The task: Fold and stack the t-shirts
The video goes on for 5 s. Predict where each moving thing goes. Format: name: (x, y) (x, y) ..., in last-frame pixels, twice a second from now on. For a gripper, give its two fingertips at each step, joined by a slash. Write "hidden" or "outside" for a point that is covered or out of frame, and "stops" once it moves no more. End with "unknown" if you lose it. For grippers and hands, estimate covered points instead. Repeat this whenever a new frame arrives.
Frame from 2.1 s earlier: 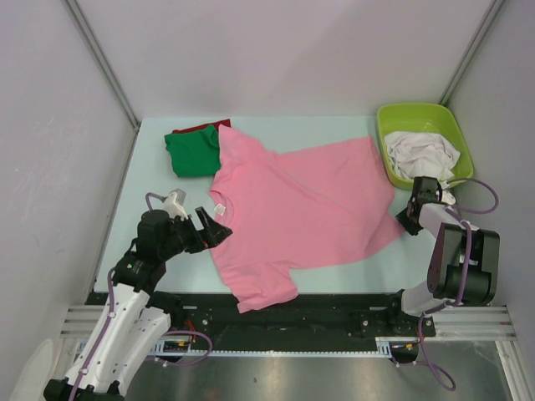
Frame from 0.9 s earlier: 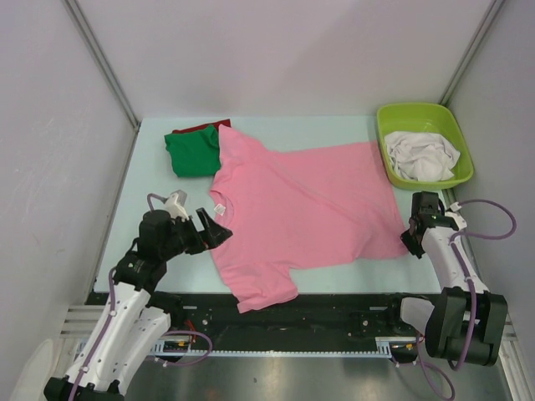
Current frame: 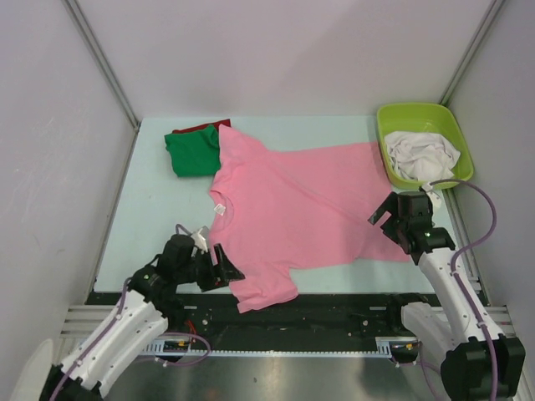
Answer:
robot's left gripper: (228, 283)/(243, 276) (238, 289)/(255, 287) (230, 294)/(248, 291) (227, 303)/(244, 302) (247, 303)/(248, 303) (249, 297)/(249, 297) (241, 283)/(241, 283) (241, 276)/(241, 276) (240, 275)/(240, 275) (236, 259)/(236, 259) (231, 237)/(231, 237)
robot's right gripper: (373, 218)/(397, 236) (364, 217)/(390, 232) (361, 219)/(386, 232) (358, 221)/(384, 234) (357, 225)/(384, 237) (372, 225)/(398, 242) (397, 237)/(417, 258) (399, 248)/(412, 264) (404, 254)/(404, 254) (403, 239)/(403, 239) (401, 221)/(401, 221)

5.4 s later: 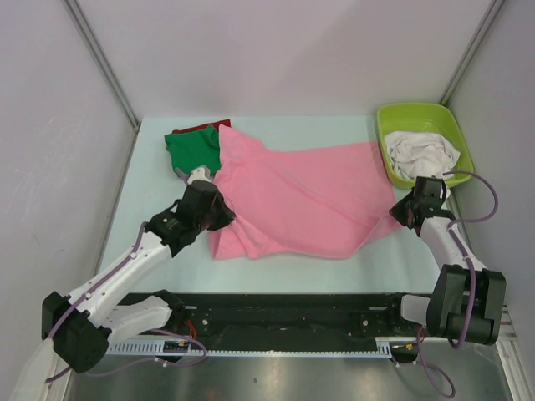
pink t-shirt: (301, 200) (301, 193) (301, 189) stops
robot's left gripper: (233, 213)/(233, 213) (237, 188)/(237, 188) (233, 173)/(233, 173) (228, 155)/(251, 143) (216, 205)/(240, 193) (215, 245)/(236, 231) (217, 218)/(233, 203) (211, 231)/(224, 213) stops
robot's right gripper: (393, 212)/(393, 212) (396, 208)/(396, 208) (397, 203)/(397, 203) (387, 186)/(403, 207) (364, 175)/(387, 191) (277, 196)/(302, 192) (269, 215)/(287, 194) (261, 219)/(270, 198) (261, 215)/(266, 202) (260, 212)/(265, 202) (259, 219)/(264, 206)

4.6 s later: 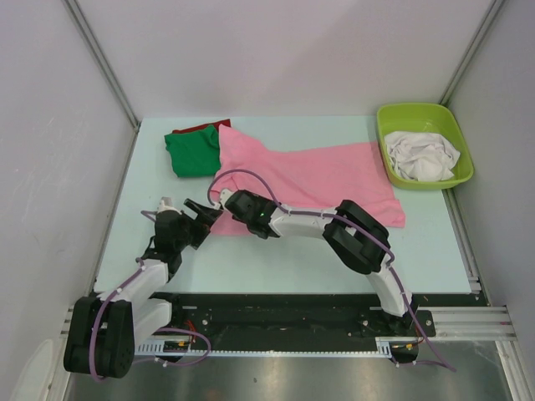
robot's left gripper: (208, 229)/(220, 211) (209, 231)/(220, 213) (209, 232)/(221, 213) (208, 232)/(219, 213) (207, 231)/(219, 213) (206, 232)/(218, 213) (205, 233)/(217, 215) (217, 245)/(234, 231) (223, 241)/(234, 223) (224, 231)/(228, 223) (216, 229)/(216, 229)
robot's right gripper: (261, 213)/(266, 201) (259, 218)/(264, 206) (261, 212)/(265, 203) (263, 207)/(263, 207) (268, 192)/(268, 192) (274, 172)/(297, 162) (297, 179)/(324, 174) (345, 193)/(373, 202) (358, 211)/(381, 226) (361, 210)/(384, 227) (371, 213)/(391, 232)

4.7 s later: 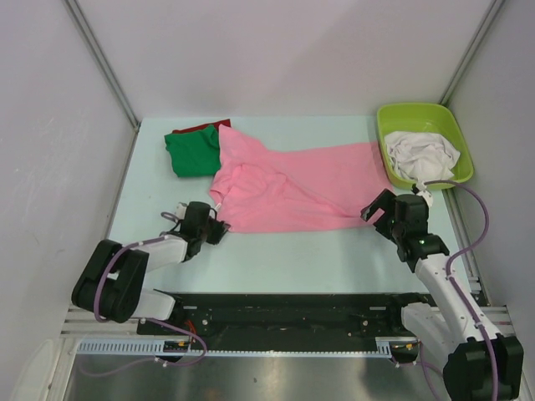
pink t-shirt: (301, 187) (291, 192) (287, 195) (286, 195) (285, 195) (285, 199) (285, 206) (285, 215) (287, 219) stops
robot's left gripper: (227, 226)/(227, 226) (200, 227)/(200, 227) (198, 231)/(198, 231) (198, 230)/(198, 230) (194, 229)/(194, 229) (194, 228)/(194, 228) (192, 237)/(192, 237) (191, 256)/(191, 256) (198, 266)/(198, 266) (199, 268)/(200, 264) (192, 250)/(204, 229)
robot's right gripper: (363, 210)/(386, 227) (370, 222)/(389, 243) (369, 236)/(382, 255) (377, 235)/(384, 249) (375, 231)/(379, 240) (380, 242)/(380, 242) (388, 254)/(388, 254) (389, 263)/(389, 263) (391, 269)/(391, 269) (384, 265)/(392, 281) (376, 233)/(393, 256)

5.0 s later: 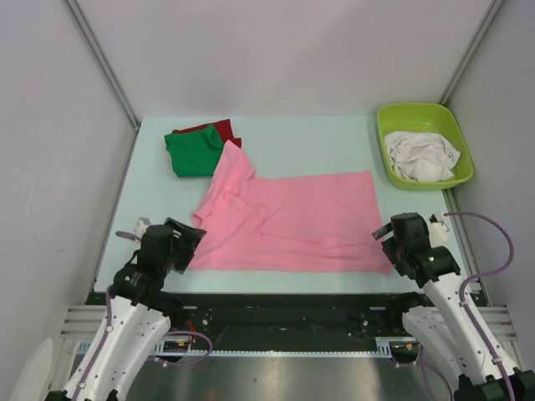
robot's left gripper: (192, 253)/(203, 232) (206, 233)/(221, 215) (210, 230)/(225, 212) (214, 237)/(229, 220) (213, 239)/(228, 222) (212, 239)/(226, 222) (213, 239)/(226, 222) (208, 239)/(222, 222) (196, 203)/(214, 185) (206, 144)/(224, 134) (217, 137)/(232, 131)
robot's right gripper: (377, 235)/(394, 258) (346, 223)/(363, 233) (358, 229)/(373, 239) (358, 245)/(368, 252) (362, 246)/(364, 247) (367, 242)/(367, 242) (371, 237)/(373, 239) (359, 201)/(382, 218) (350, 197)/(375, 209) (336, 185)/(360, 195) (329, 187)/(353, 196)

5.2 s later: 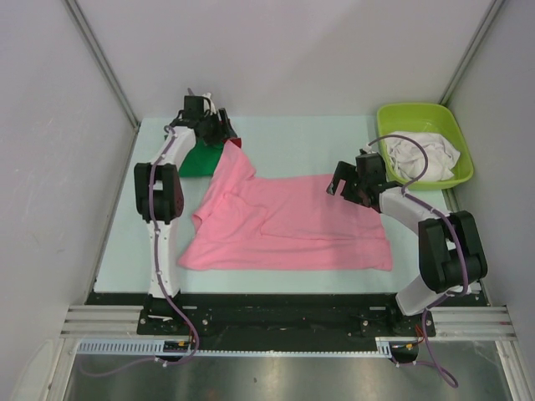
pink t-shirt: (287, 220) (287, 220) (287, 220) (287, 219) (287, 219) (287, 219) (287, 218) (287, 218) (289, 227) (289, 238) (289, 241)
robot's left gripper: (223, 142)/(237, 137) (232, 144)/(237, 143) (235, 145)/(235, 145) (235, 134)/(235, 134) (236, 134)/(236, 134) (236, 136)/(236, 136) (234, 132)/(234, 132) (234, 139)/(234, 139) (219, 163)/(219, 163) (216, 206)/(216, 206) (214, 220)/(215, 220)
robot's right gripper: (328, 189)/(352, 198) (331, 189)/(355, 198) (353, 177)/(373, 191) (355, 168)/(374, 181) (355, 160)/(374, 170) (361, 171)/(375, 177) (371, 174)/(371, 174) (371, 163)/(371, 163) (378, 184)/(378, 184) (381, 208)/(381, 208) (383, 230)/(387, 232)

